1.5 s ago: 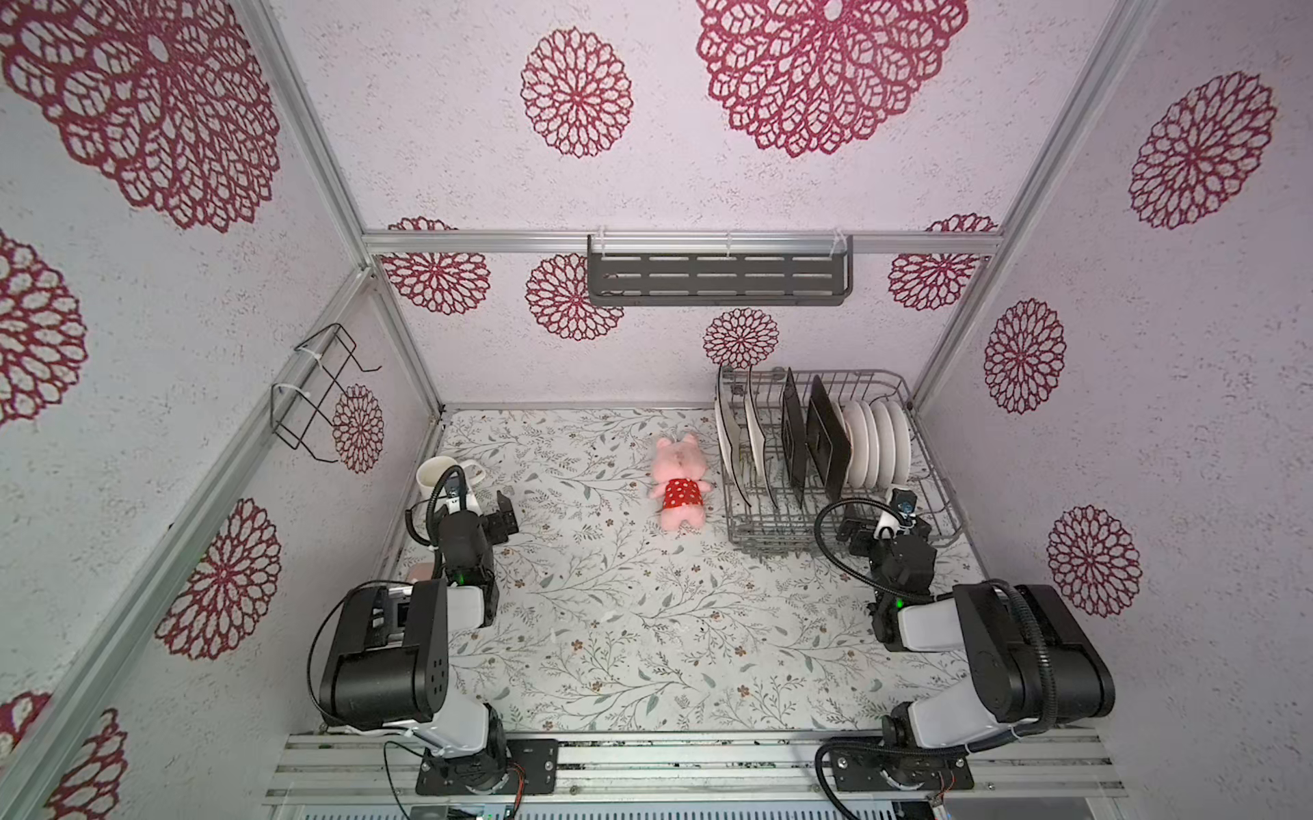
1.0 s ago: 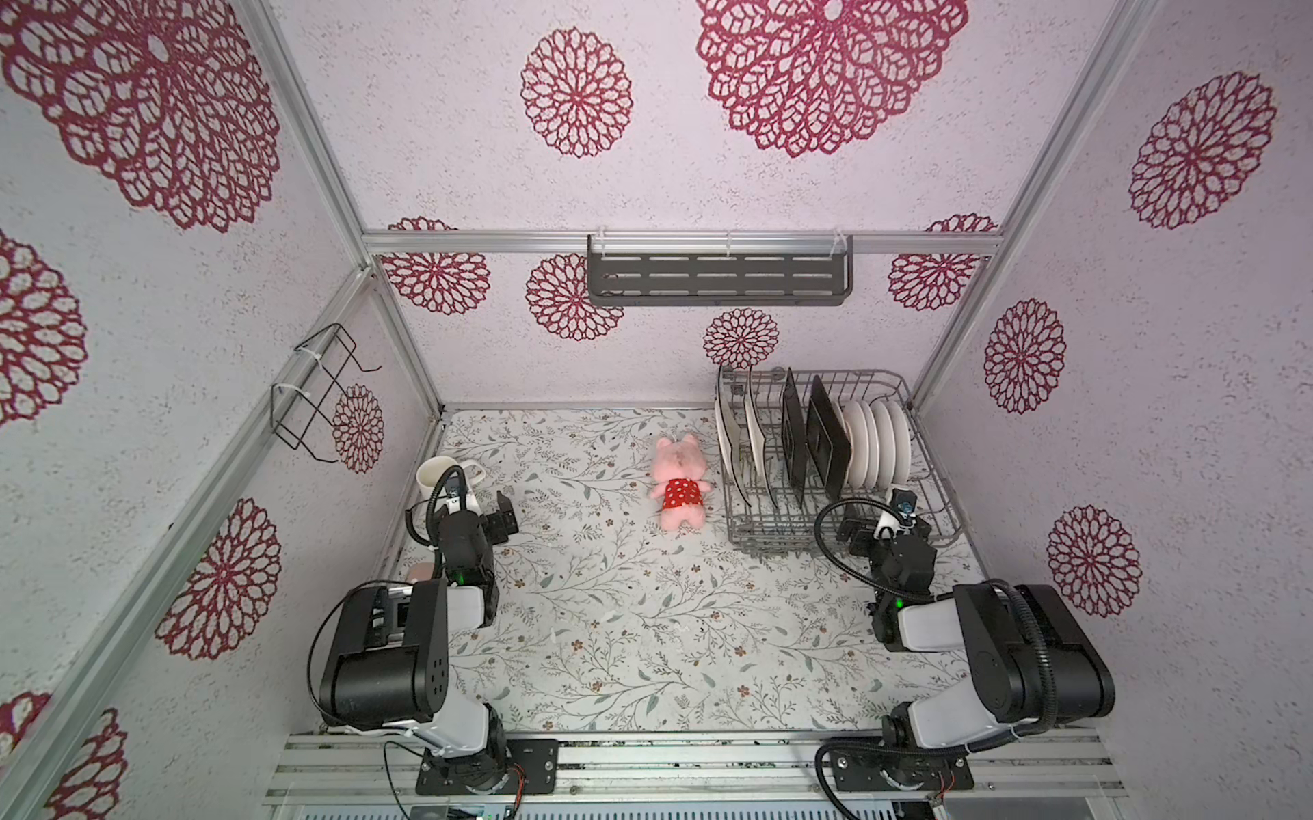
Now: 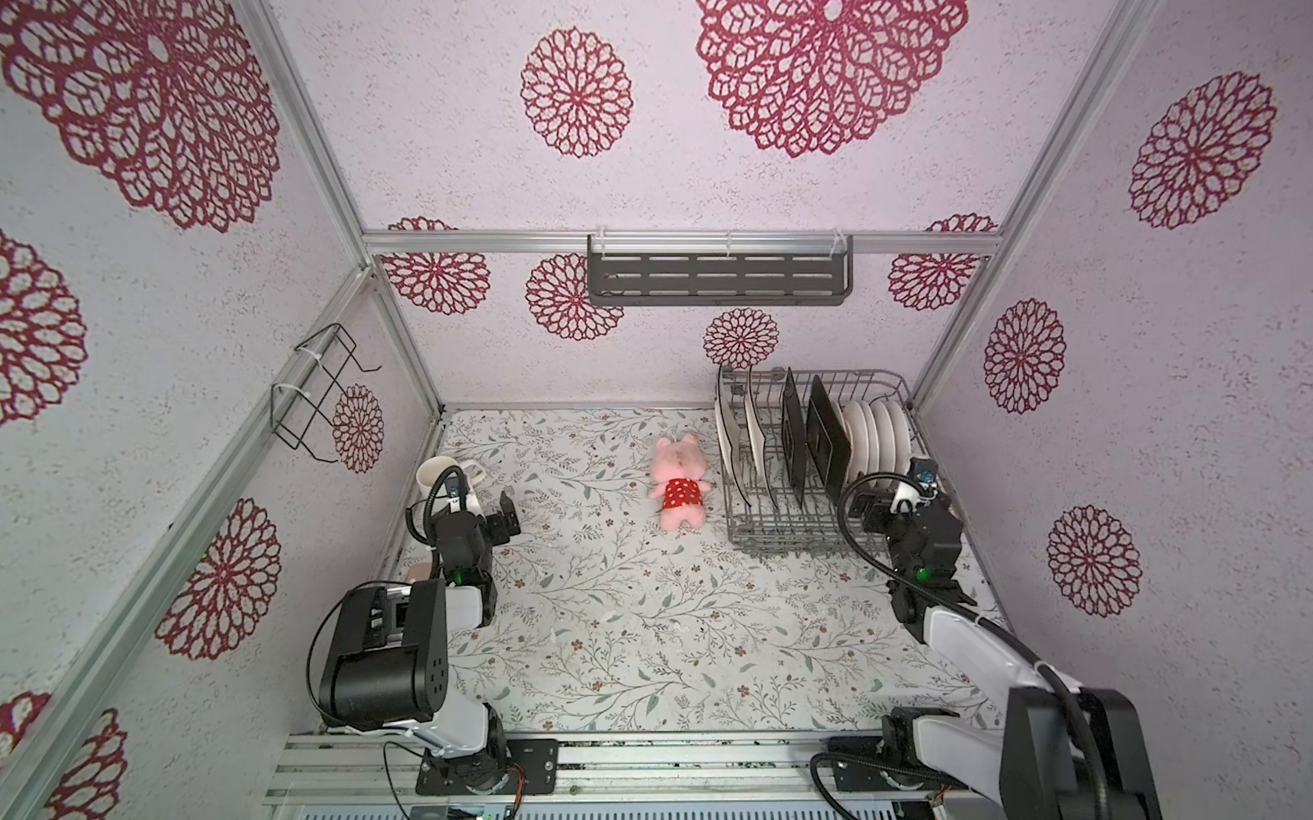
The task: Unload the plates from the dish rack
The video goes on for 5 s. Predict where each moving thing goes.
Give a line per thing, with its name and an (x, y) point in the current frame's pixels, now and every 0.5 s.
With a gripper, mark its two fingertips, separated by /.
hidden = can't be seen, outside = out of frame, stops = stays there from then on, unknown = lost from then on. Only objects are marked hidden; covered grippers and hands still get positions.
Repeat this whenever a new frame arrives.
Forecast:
robot's left gripper: (449, 507)/(500, 495) (453, 420)/(509, 413) (501, 379)/(563, 389) (559, 442)/(611, 467) (592, 482)/(632, 512) (596, 508)/(633, 538) (603, 509)/(640, 536) stops
robot's right gripper: (860, 477)/(917, 483) (778, 437)/(830, 420) (700, 464)/(740, 440) (700, 468)/(741, 447) (702, 469)/(742, 453) (706, 472)/(745, 457) (707, 472)/(746, 459) (712, 465)/(741, 457) (721, 461)/(741, 455) (719, 457)/(738, 452) (717, 454)/(732, 449)

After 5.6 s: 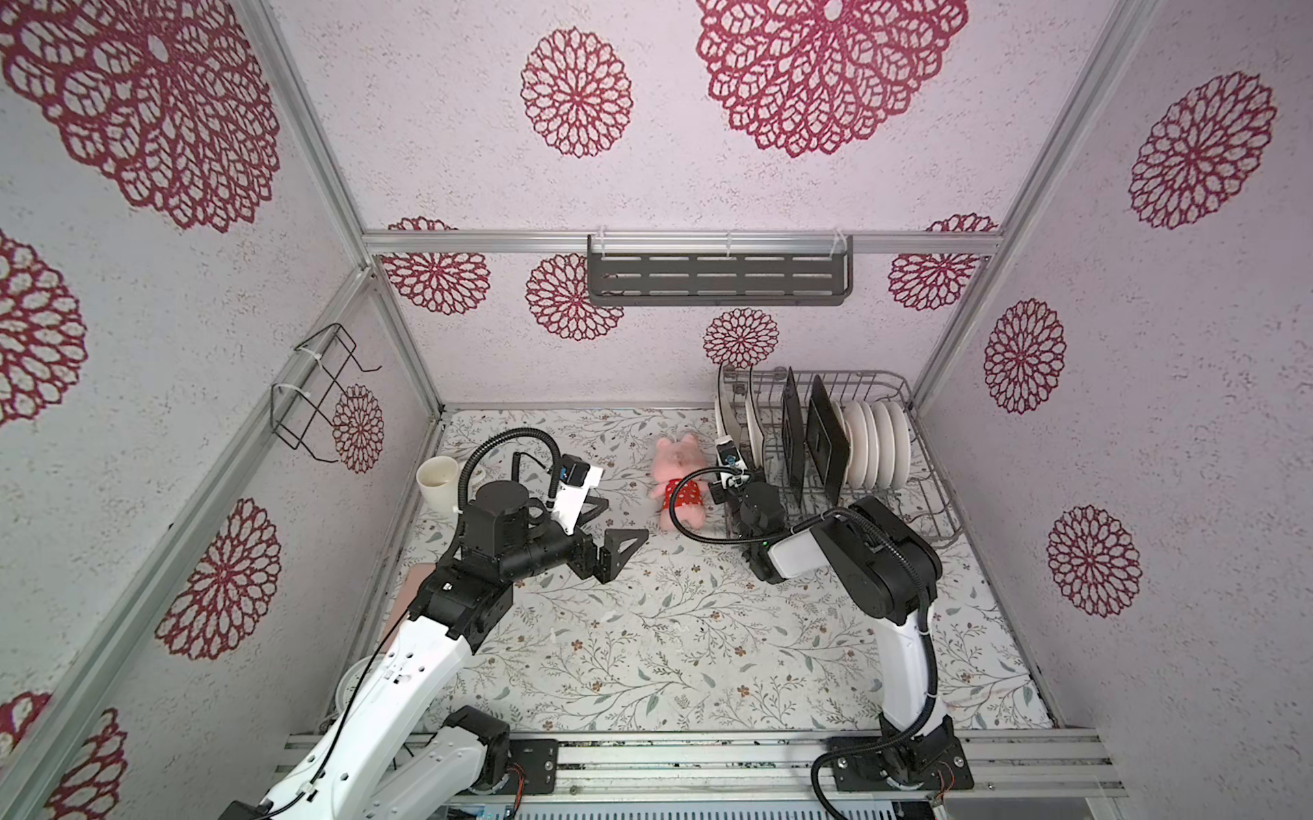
white square plate with black rim: (724, 439) (725, 437) (726, 436) (726, 434) (726, 432) (728, 430) (735, 427) (737, 423) (734, 418) (730, 406) (720, 398)
robot's left gripper: (609, 504)/(646, 534) (605, 505)/(643, 536) (601, 508)/(640, 540) (597, 511)/(636, 543) (594, 514)/(634, 547) (592, 514)/(632, 547) stops
robot's right gripper: (719, 449)/(728, 446) (721, 446)/(729, 444) (723, 444)/(730, 441) (723, 445)/(730, 443) (723, 444)/(730, 442) (724, 443)/(731, 440) (735, 447)/(742, 445) (741, 445)/(748, 444) (735, 439)/(742, 437) (730, 427)/(737, 424) (717, 421)/(724, 417)

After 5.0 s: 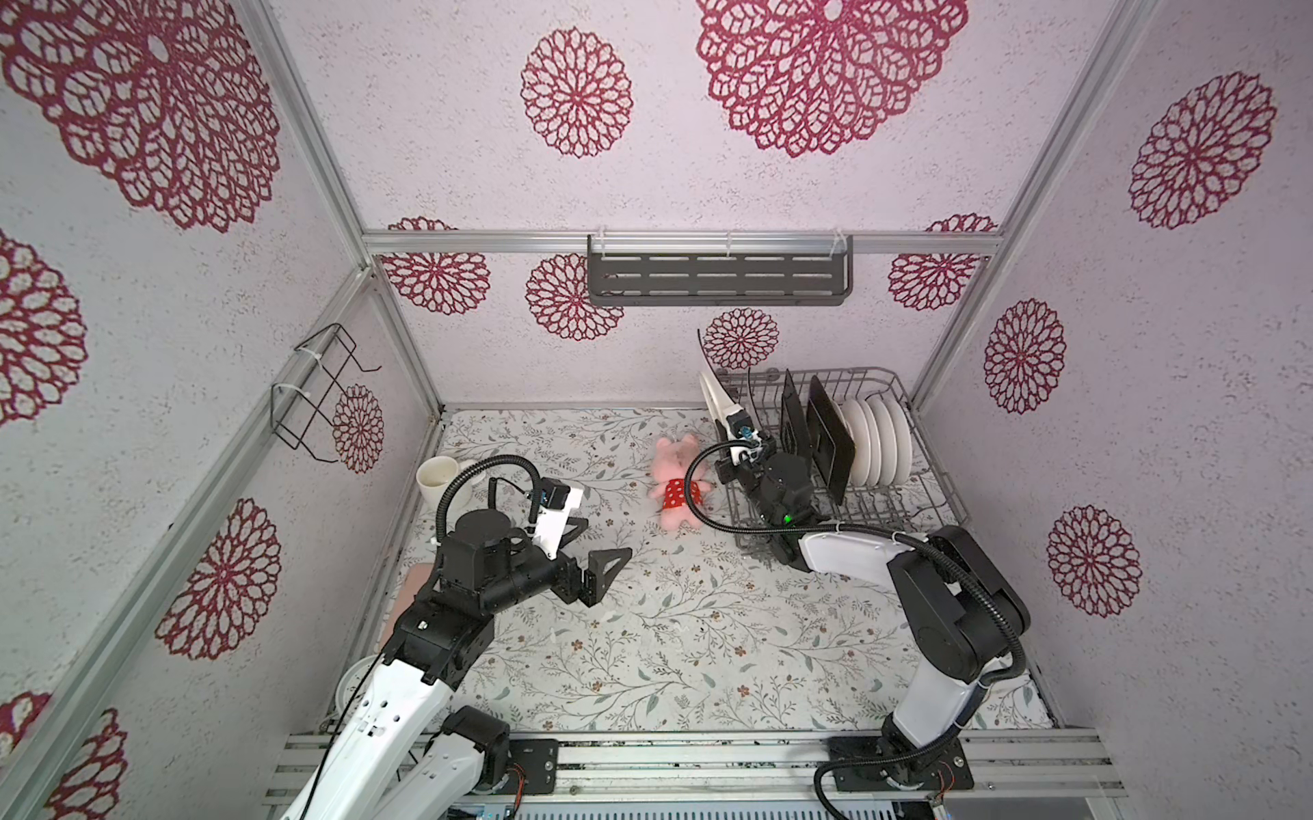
white square plate with black rim: (720, 398) (680, 413) (647, 430) (624, 449) (607, 455) (597, 461) (590, 461) (589, 465) (596, 474) (592, 480) (577, 483)
robot's left gripper: (588, 524)/(629, 552) (562, 500)/(593, 508) (557, 472)/(581, 471) (555, 471)/(580, 466) (554, 475)/(580, 468) (556, 477)/(579, 468) (562, 477)/(573, 472) (563, 481)/(569, 476) (571, 487)/(574, 485) (555, 478)/(558, 476) (548, 486)/(552, 483)
robot's right gripper: (717, 421)/(724, 417) (672, 443)/(677, 437) (648, 455)/(652, 449) (623, 478)/(625, 472) (606, 483)/(607, 478) (593, 494)/(594, 488) (586, 490)/(588, 485) (587, 492)/(588, 487) (582, 515)/(594, 475) (612, 509)/(637, 454) (636, 469)/(661, 426)

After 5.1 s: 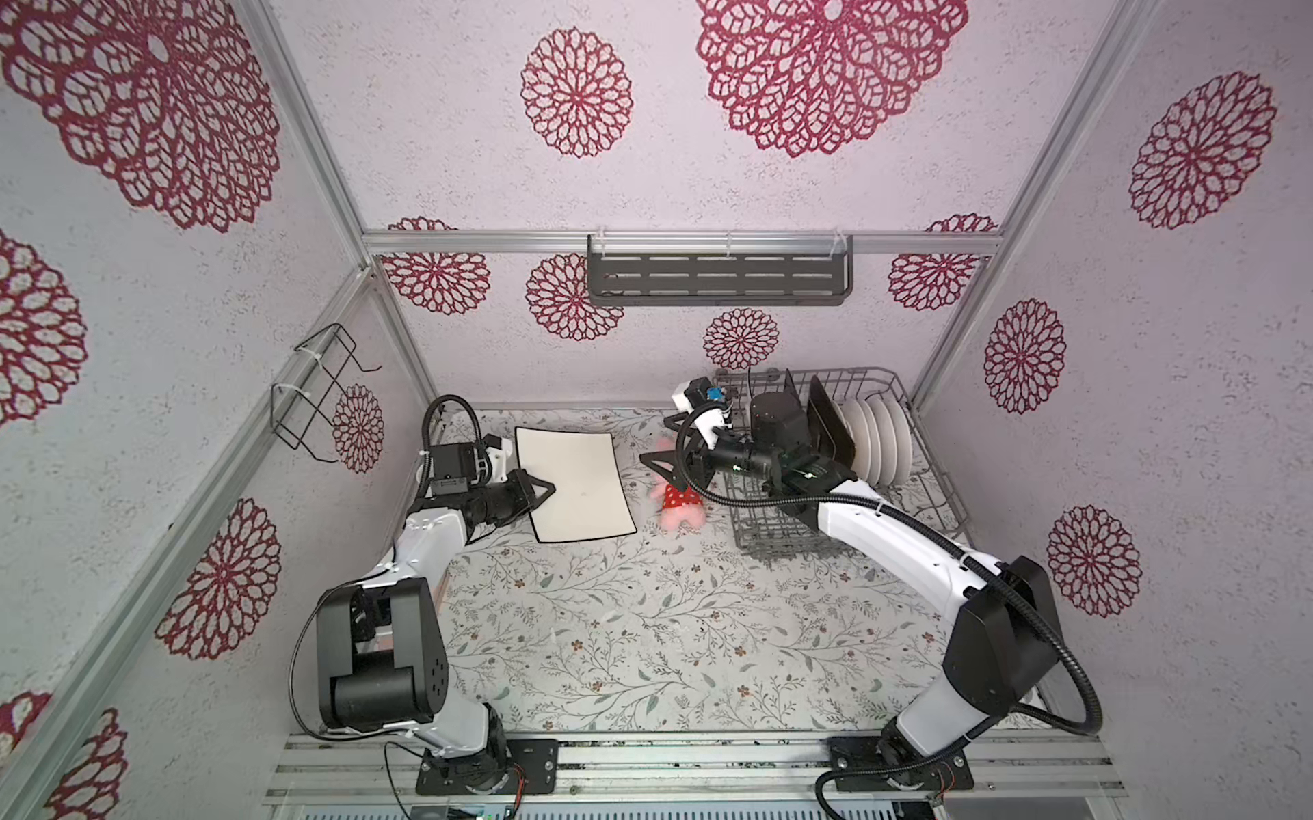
robot's right gripper: (642, 457)/(665, 422) (663, 436)/(683, 422) (662, 441)/(682, 427) (662, 450)/(681, 438) (661, 455)/(681, 443) (661, 460)/(681, 449) (661, 464)/(681, 454) stops

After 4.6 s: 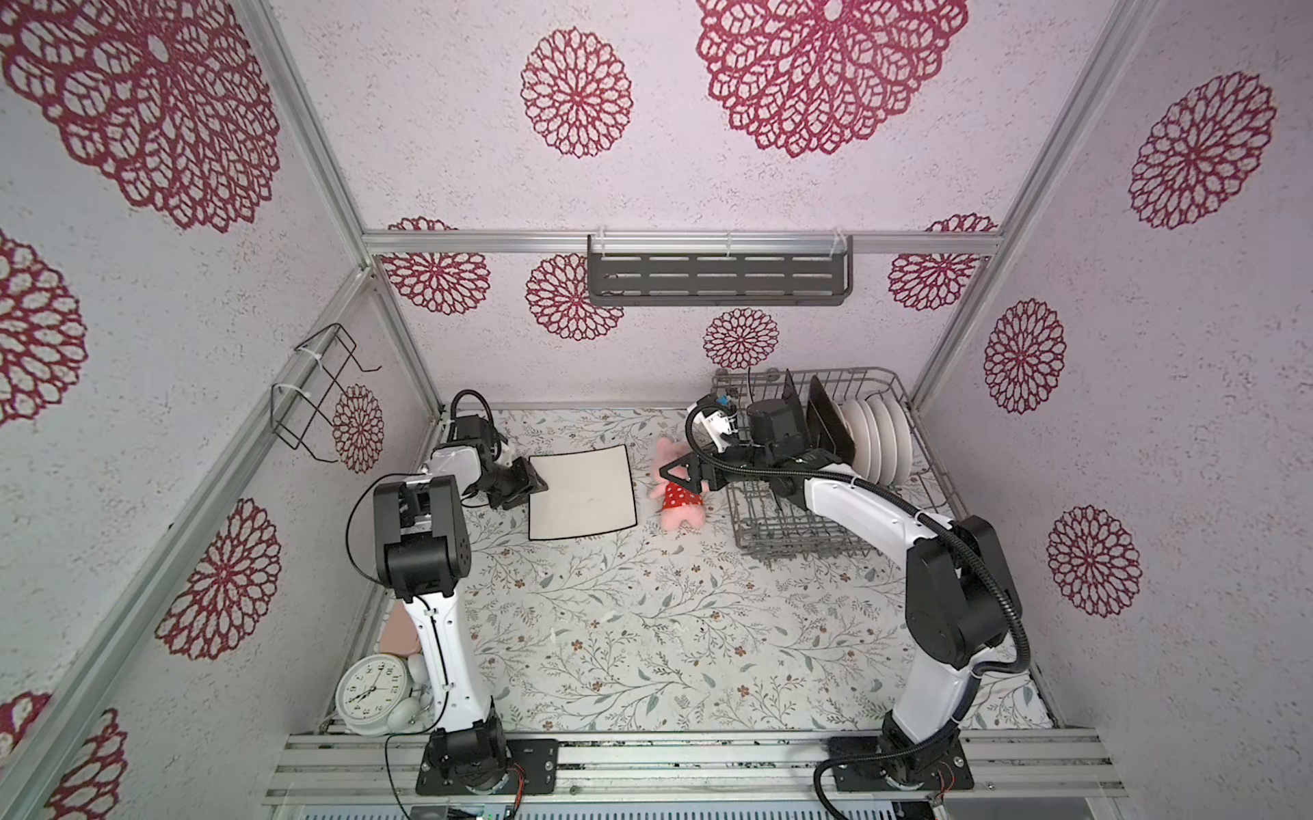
robot's left gripper: (530, 497)/(546, 487) (531, 489)/(547, 479) (532, 486)/(547, 476) (533, 481)/(548, 471) (533, 479)/(548, 468) (532, 480)/(549, 469) (520, 471)/(546, 458) (517, 453)/(546, 441) (548, 444)/(582, 440) (603, 475)/(638, 486) (623, 481)/(656, 501)
robot's right gripper: (662, 471)/(682, 461) (663, 471)/(683, 461) (662, 478)/(683, 469) (661, 474)/(681, 465) (661, 481)/(682, 473) (662, 477)/(685, 468) (673, 456)/(702, 442) (717, 454)/(755, 436) (745, 471)/(785, 456) stops

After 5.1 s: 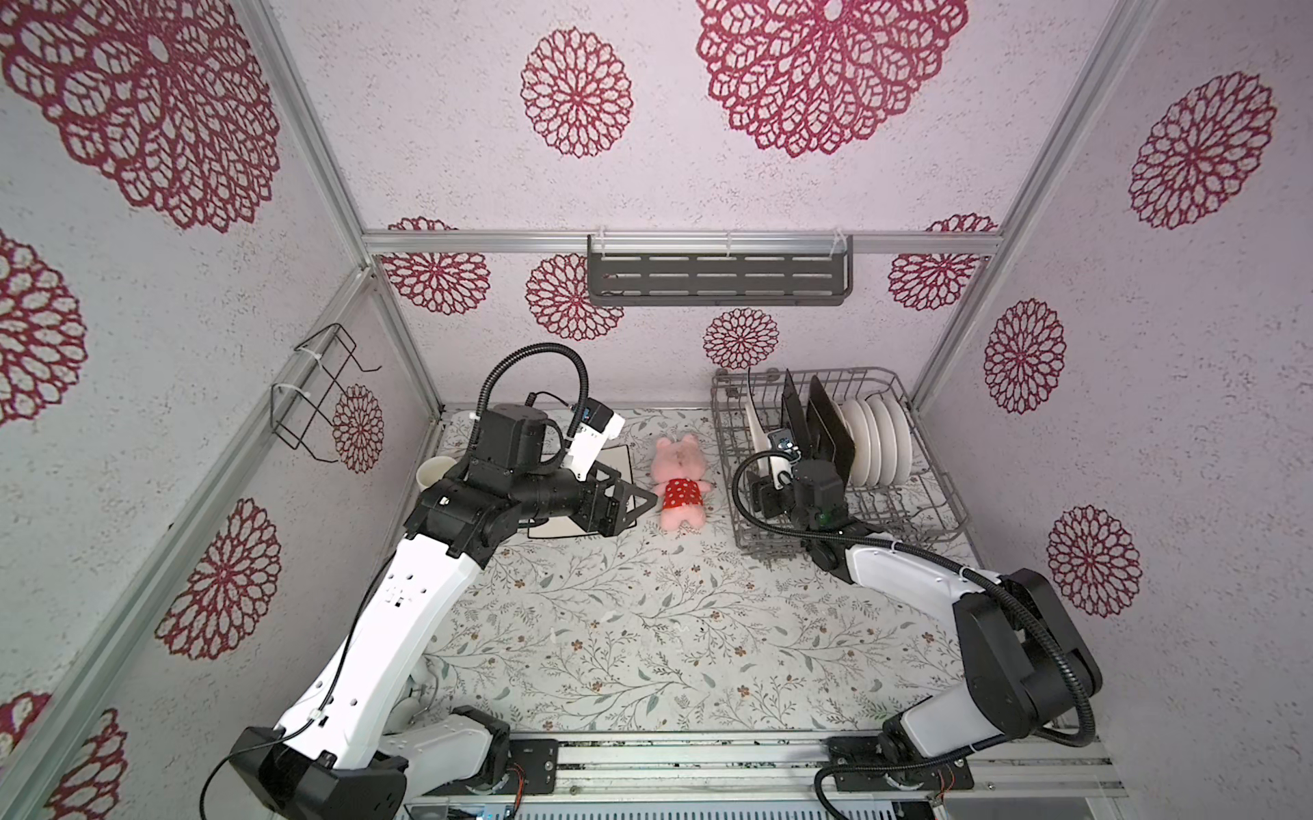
white square plate with black rim: (757, 437) (757, 437) (757, 437) (757, 437) (758, 437) (759, 437) (761, 435) (760, 432) (760, 430) (753, 426) (722, 415)
robot's left gripper: (621, 478)/(654, 500) (597, 475)/(636, 509) (593, 476)/(633, 515) (592, 475)/(633, 514) (591, 472)/(633, 513) (593, 473)/(635, 514) (596, 472)/(637, 512) (596, 471)/(637, 512) (593, 474)/(635, 516) (586, 464)/(630, 508) (562, 442)/(607, 473)
robot's right gripper: (750, 474)/(787, 462) (752, 478)/(787, 467) (748, 477)/(782, 467) (748, 471)/(781, 462) (752, 472)/(776, 465) (751, 466)/(765, 462) (756, 461)/(763, 459) (756, 459)/(763, 457) (758, 457)/(765, 455) (756, 453)/(763, 451) (743, 448)/(749, 445)

